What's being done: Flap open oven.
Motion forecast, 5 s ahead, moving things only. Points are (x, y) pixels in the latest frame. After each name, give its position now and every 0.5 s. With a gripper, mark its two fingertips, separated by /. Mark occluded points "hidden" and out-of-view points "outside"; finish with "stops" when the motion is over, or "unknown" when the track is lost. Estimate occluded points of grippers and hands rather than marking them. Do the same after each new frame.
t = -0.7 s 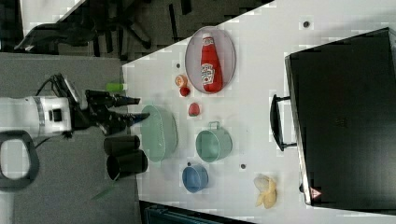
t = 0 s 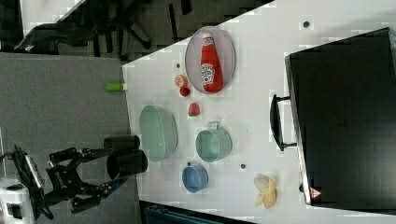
oven door with black handle: (293, 122) (293, 122) (293, 122) (293, 122) (293, 122) (293, 122) (293, 122) (292, 122) (290, 122) (287, 121) (283, 120)
black two-finger gripper: (114, 150)/(126, 179) (136, 152)/(145, 169) (161, 153)/(165, 159) (205, 141)/(210, 145) (240, 132)/(244, 135) (258, 129)/(258, 132) (277, 127)/(272, 129) (288, 125)/(282, 126) (285, 124)/(280, 125) (278, 126)/(276, 126) (271, 127)/(272, 128)

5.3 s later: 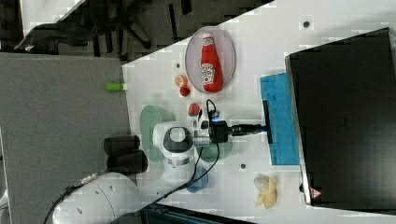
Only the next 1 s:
black two-finger gripper: (267, 128)/(269, 129) (243, 120)/(245, 122) (209, 111)/(212, 114)

